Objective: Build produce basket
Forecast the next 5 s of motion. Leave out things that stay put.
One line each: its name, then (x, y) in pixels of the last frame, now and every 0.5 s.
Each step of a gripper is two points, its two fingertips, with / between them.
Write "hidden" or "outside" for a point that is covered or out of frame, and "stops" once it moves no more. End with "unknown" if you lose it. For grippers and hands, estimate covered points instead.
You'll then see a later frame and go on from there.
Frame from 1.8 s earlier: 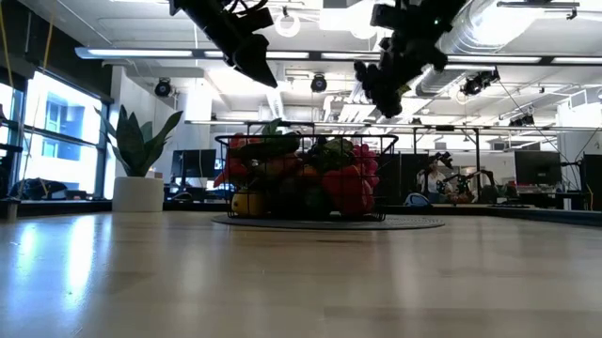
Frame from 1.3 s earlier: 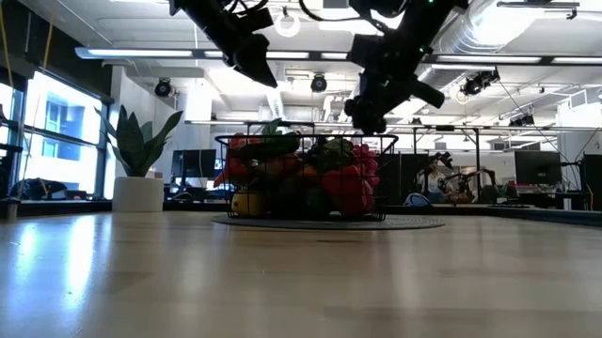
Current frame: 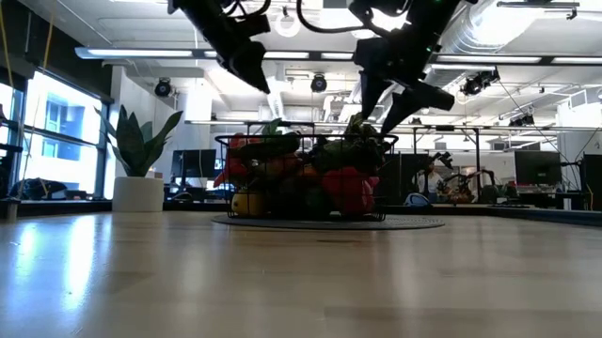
dark grape bunch: (363, 146) (363, 146) (363, 146) (363, 146) (363, 146) (363, 146) (363, 146) (364, 146) (366, 147) (373, 148) (375, 148)
orange carrot: (239, 160) (239, 160) (239, 160) (239, 160) (239, 160) (239, 160) (240, 159) (245, 155) (252, 148) (260, 144) (263, 142)
black wire basket of produce: (307, 177) (307, 177) (307, 177) (307, 177) (307, 177) (307, 177) (307, 177) (307, 177) (310, 177) (318, 177) (321, 177)
green cucumber: (264, 148) (264, 148) (264, 148) (264, 148) (264, 148) (264, 148) (264, 148) (265, 148) (268, 148) (275, 148) (277, 148)
robot's left gripper: (259, 85)/(266, 90) (223, 107)/(232, 112) (205, 135)/(213, 133) (209, 149)/(208, 150) (205, 169)/(202, 174) (204, 181)/(203, 186) (212, 183)/(211, 187) (222, 178)/(222, 182) (234, 177)/(234, 178) (240, 172)/(240, 173) (240, 172)/(240, 173)
robot's right gripper: (380, 134)/(364, 121) (388, 129)/(382, 116) (372, 100)/(377, 92) (368, 94)/(375, 88) (367, 94)/(376, 89) (367, 95)/(376, 89) (365, 93)/(373, 88) (363, 93)/(372, 87) (361, 92)/(371, 86) (316, 80)/(330, 87) (278, 97)/(294, 112)

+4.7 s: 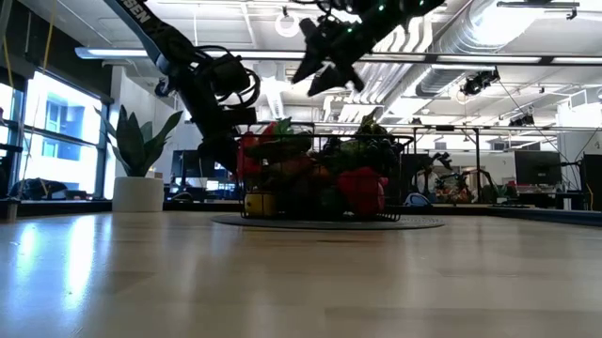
orange carrot: (263, 142) (263, 142) (263, 143) (263, 144) (263, 145) (265, 144) (279, 132) (298, 107) (295, 90) (304, 107) (295, 128)
robot's left gripper: (240, 172)/(240, 173) (241, 172)/(241, 173) (241, 172)/(241, 173) (240, 171)/(240, 173) (239, 171)/(239, 173) (230, 174)/(230, 180) (228, 174)/(228, 180) (227, 173)/(227, 180) (218, 159)/(220, 164) (209, 142)/(213, 144) (212, 140)/(216, 142)
robot's right gripper: (295, 83)/(308, 93) (273, 111)/(290, 124) (264, 127)/(281, 140) (267, 134)/(274, 139) (269, 135)/(274, 140) (271, 136)/(276, 141) (285, 126)/(291, 130) (300, 99)/(306, 104) (306, 73)/(309, 79) (317, 92)/(318, 97) (306, 113)/(306, 118)

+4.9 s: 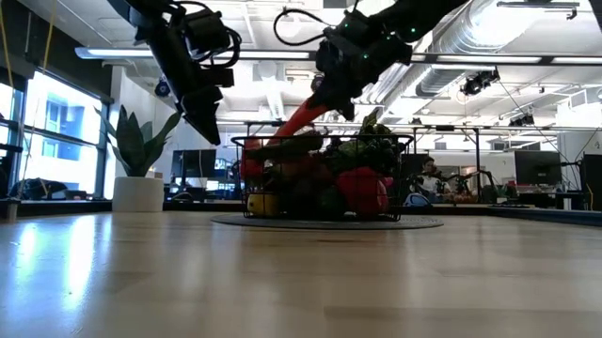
orange carrot: (295, 123) (294, 147) stops
robot's left gripper: (212, 140)/(216, 142) (212, 140)/(216, 142) (216, 135)/(221, 135) (231, 97)/(237, 90) (212, 96)/(216, 88) (196, 105)/(200, 95) (190, 107)/(193, 97) (192, 101)/(194, 93) (181, 101)/(183, 94) (165, 109)/(167, 104) (167, 114)/(170, 109)
robot's right gripper: (307, 108)/(308, 114) (304, 120)/(307, 129) (305, 98)/(312, 113) (296, 48)/(303, 69) outside/(305, 10) outside outside outside outside outside outside

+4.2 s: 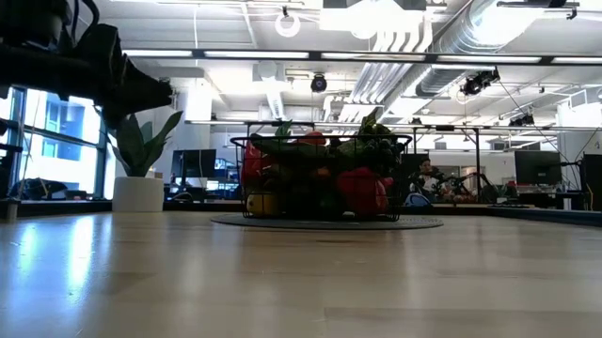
robot's left gripper: (174, 101)/(176, 94) (165, 116)/(168, 110) stops
robot's right gripper: outside outside outside/(476, 25) (465, 64)/(464, 83) (465, 86)/(463, 104) (461, 110)/(461, 128) stops

